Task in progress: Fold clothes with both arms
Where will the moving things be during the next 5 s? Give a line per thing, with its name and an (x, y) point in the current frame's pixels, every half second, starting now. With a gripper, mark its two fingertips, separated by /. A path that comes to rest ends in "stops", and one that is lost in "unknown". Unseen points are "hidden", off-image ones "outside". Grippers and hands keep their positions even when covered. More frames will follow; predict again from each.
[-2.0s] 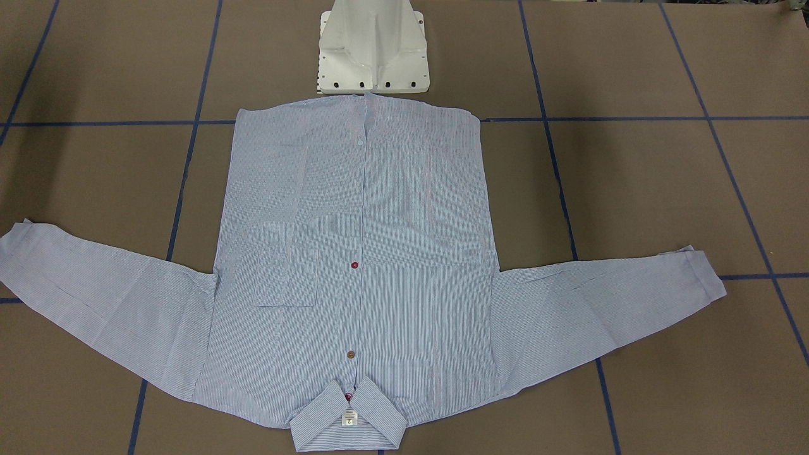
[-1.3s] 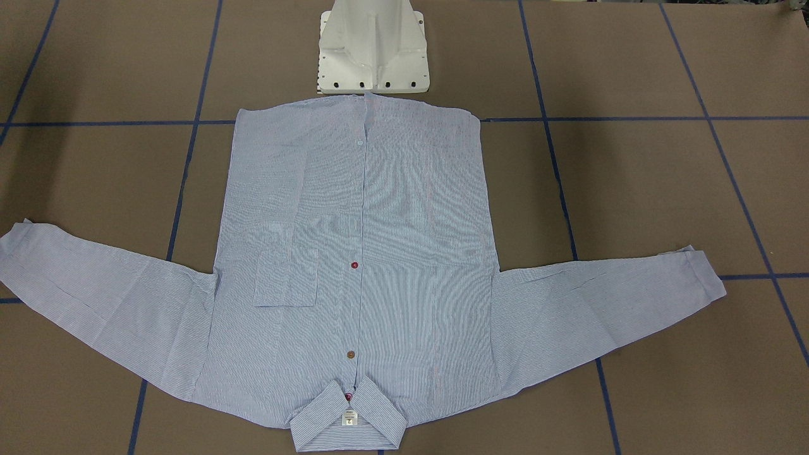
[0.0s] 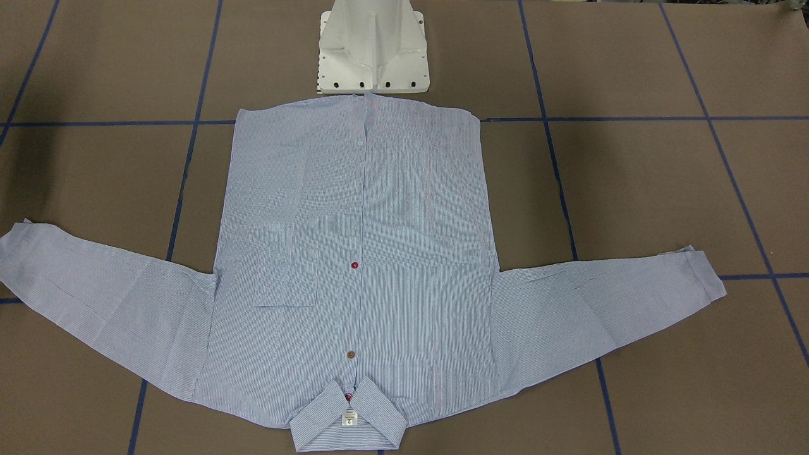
robot's right gripper: outside (20, 223)/outside (29, 225)/outside (27, 226)/outside (28, 228)/outside (29, 229)/(2, 229) (28, 228)/(3, 228) (24, 228)/(7, 228) (20, 228)/(11, 228) (15, 228)/(15, 228) (3, 221)/(3, 221)

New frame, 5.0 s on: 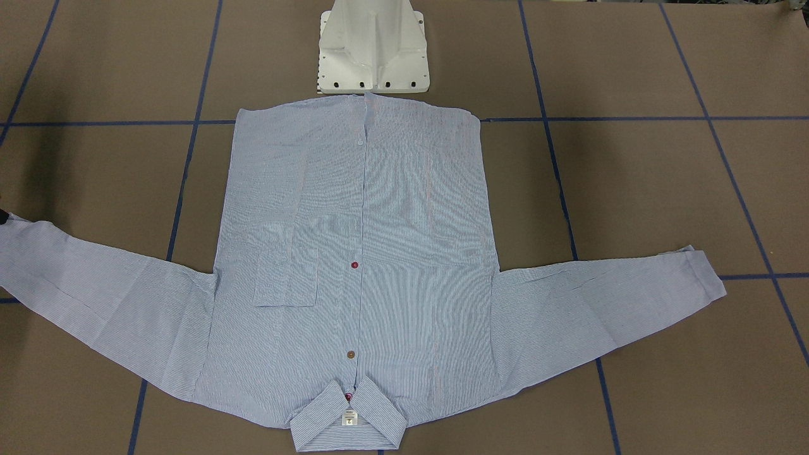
light blue striped shirt: (356, 273) (359, 273) (362, 273) (374, 273) (387, 272) (397, 272) stops
robot's left gripper: outside outside outside outside outside outside outside outside outside outside/(767, 222) (754, 245)/(718, 247)
robot's right gripper: (3, 222)/(3, 222) (19, 220)/(19, 220) (98, 234)/(98, 234) (227, 232)/(227, 232) (326, 240)/(326, 240) (372, 249)/(372, 249) (410, 259)/(410, 259) (442, 276)/(441, 276) (470, 267)/(441, 278) (468, 249)/(416, 262) (381, 236)/(326, 247)

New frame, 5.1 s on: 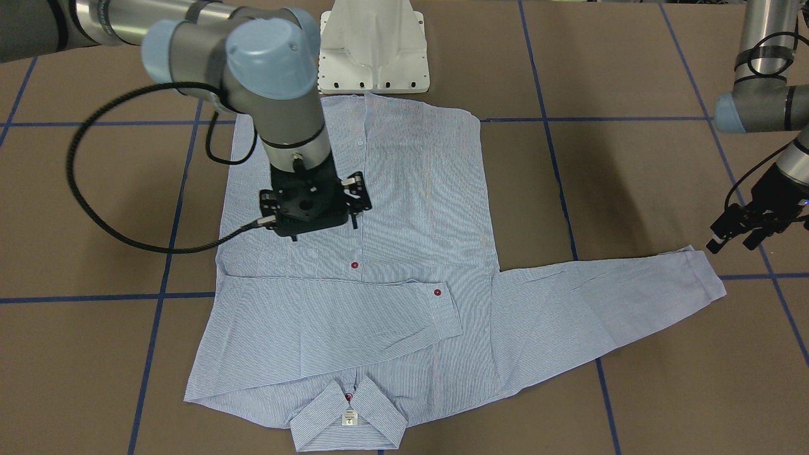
robot's left gripper: (746, 248)/(711, 251) (735, 261)/(703, 266) (734, 269)/(708, 274) (717, 268)/(696, 272) (708, 269)/(695, 272) (708, 268)/(696, 271) (710, 266)/(697, 269) (707, 267)/(702, 268) (705, 267)/(705, 267) (685, 267)/(685, 267) (613, 279)/(613, 279)
robot's right gripper: (357, 229)/(302, 241) (261, 206)/(204, 218) (225, 197)/(167, 210) (221, 196)/(163, 208) (220, 194)/(162, 206) (221, 193)/(162, 206) (221, 193)/(163, 206) (221, 193)/(164, 206) (221, 194)/(163, 206) (202, 191)/(143, 201) (140, 180)/(78, 188)

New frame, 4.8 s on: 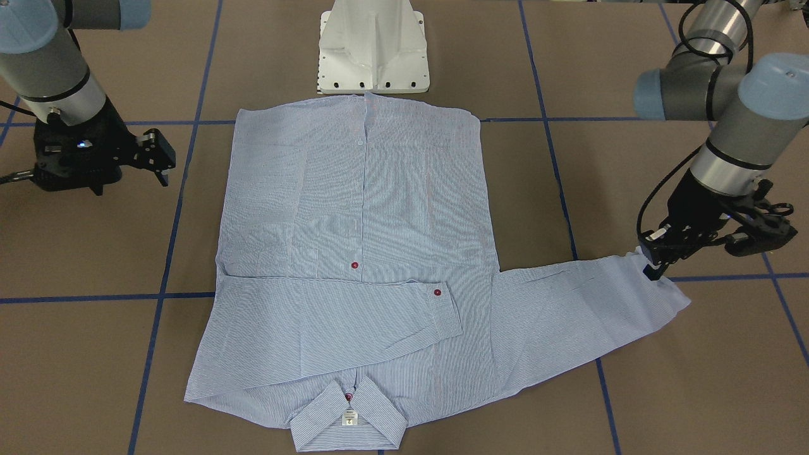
light blue striped shirt: (393, 272) (374, 271) (355, 270) stops
robot's left gripper: (651, 276)/(651, 276) (525, 268)/(525, 268) (385, 250)/(385, 250) (346, 249)/(345, 249) (324, 256)/(324, 256) (293, 245)/(292, 245) (288, 224)/(258, 223) (338, 229)/(296, 227) (428, 197)/(384, 193) (474, 163)/(432, 156) (481, 147)/(439, 140)
robot's right gripper: (167, 185)/(107, 193) (88, 171)/(24, 181) (40, 161)/outside (36, 160)/outside (36, 161)/outside (37, 163)/outside (39, 164)/outside (64, 165)/(4, 175) (141, 164)/(90, 172) (198, 156)/(153, 161) (238, 141)/(196, 144)

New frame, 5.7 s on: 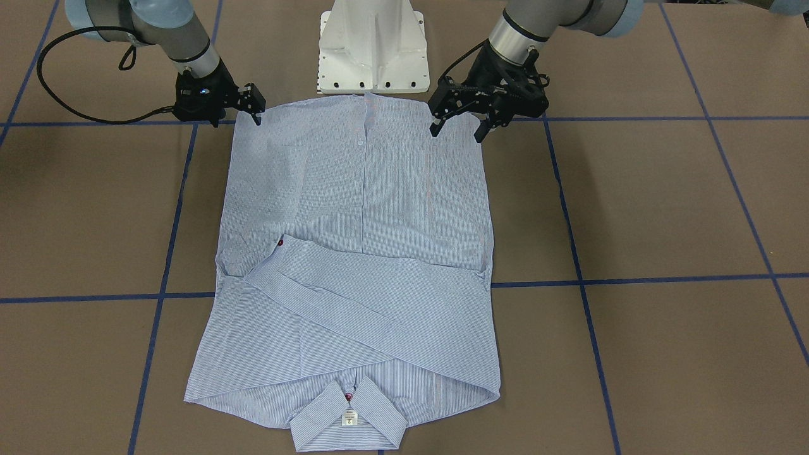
robot's left gripper: (474, 142)/(434, 136) (474, 142)/(433, 136) (474, 143)/(433, 137) (474, 144)/(434, 139) (475, 145)/(434, 139) (477, 148)/(437, 144) (486, 154)/(445, 152) (488, 140)/(451, 141) (487, 130)/(453, 132) (486, 130)/(458, 133) (484, 132)/(460, 135)
robot's right gripper: (259, 125)/(220, 127) (258, 124)/(222, 126) (257, 123)/(227, 124) (251, 123)/(235, 124) (249, 124)/(235, 124) (243, 123)/(243, 123) (249, 118)/(248, 118) (256, 112)/(255, 112) stops

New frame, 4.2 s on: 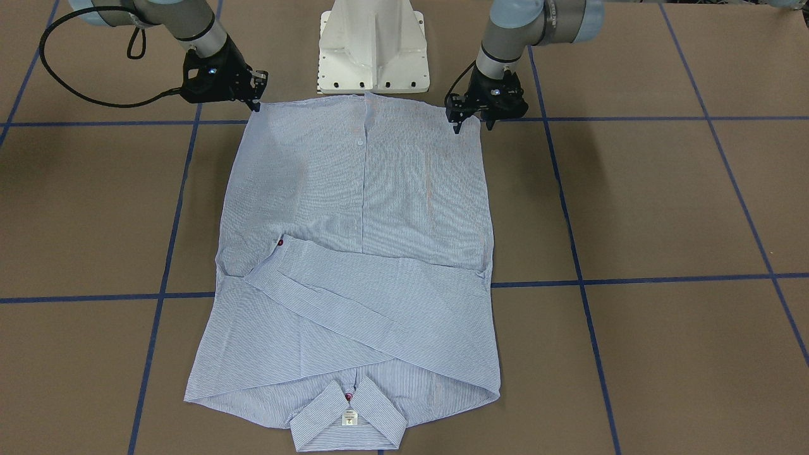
robot's left gripper: (487, 129)/(456, 132) (485, 131)/(459, 134) (484, 133)/(462, 136) (483, 135)/(465, 137) (476, 136)/(471, 137) (473, 135)/(473, 135) (474, 117)/(474, 118) (483, 121)/(483, 121) (490, 131)/(489, 131) (493, 135)/(492, 135) (484, 130)/(483, 130)
robot's right gripper: (258, 111)/(258, 111) (258, 112)/(257, 112) (257, 112)/(257, 112) (257, 112)/(257, 112) (256, 113)/(256, 113) (255, 113)/(255, 113) (251, 103)/(251, 103) (243, 103)/(243, 103) (235, 112)/(235, 112) (231, 117)/(231, 117) (225, 118)/(225, 118)

